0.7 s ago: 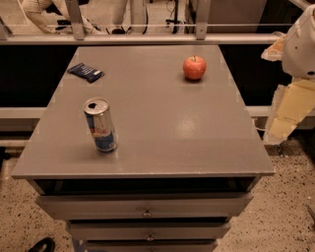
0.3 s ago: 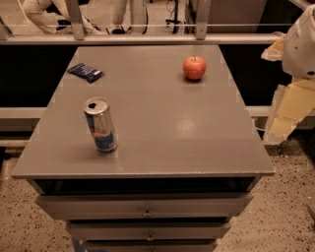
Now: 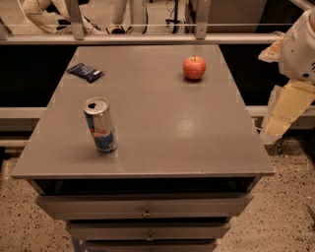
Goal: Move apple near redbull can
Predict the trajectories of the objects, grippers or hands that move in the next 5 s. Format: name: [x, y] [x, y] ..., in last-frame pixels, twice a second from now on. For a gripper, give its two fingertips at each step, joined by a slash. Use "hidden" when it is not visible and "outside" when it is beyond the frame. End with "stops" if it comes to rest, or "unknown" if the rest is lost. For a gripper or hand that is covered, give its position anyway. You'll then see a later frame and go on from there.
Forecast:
red apple: [194, 68] [194, 68] [194, 68] [194, 68] [194, 68] [194, 68] [194, 68] [195, 67] [196, 66] [193, 63] [186, 55]
white gripper with yellow fingers: [265, 140]/[260, 57] [240, 119]/[244, 55] [225, 106]/[236, 54] [216, 97]/[233, 52] [206, 87]/[230, 51] [199, 87]/[224, 50] [188, 84]/[217, 48] [188, 77]/[210, 51] [188, 70]/[203, 54] [186, 64]/[197, 53] [179, 58]/[193, 44]

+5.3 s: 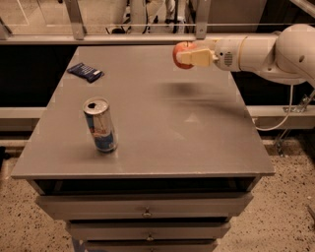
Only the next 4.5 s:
red apple: [186, 55] [182, 63] [176, 83] [162, 101] [152, 117] [146, 122] [137, 123] stops
white gripper with yellow fingers: [179, 58]/[192, 44] [175, 67]/[189, 51] [170, 89]/[180, 67] [158, 109]/[166, 85] [147, 126]/[155, 101] [142, 131]/[149, 105] [132, 132]/[141, 107] [131, 142]/[145, 102] [137, 151]/[154, 96] [151, 144]/[166, 87]

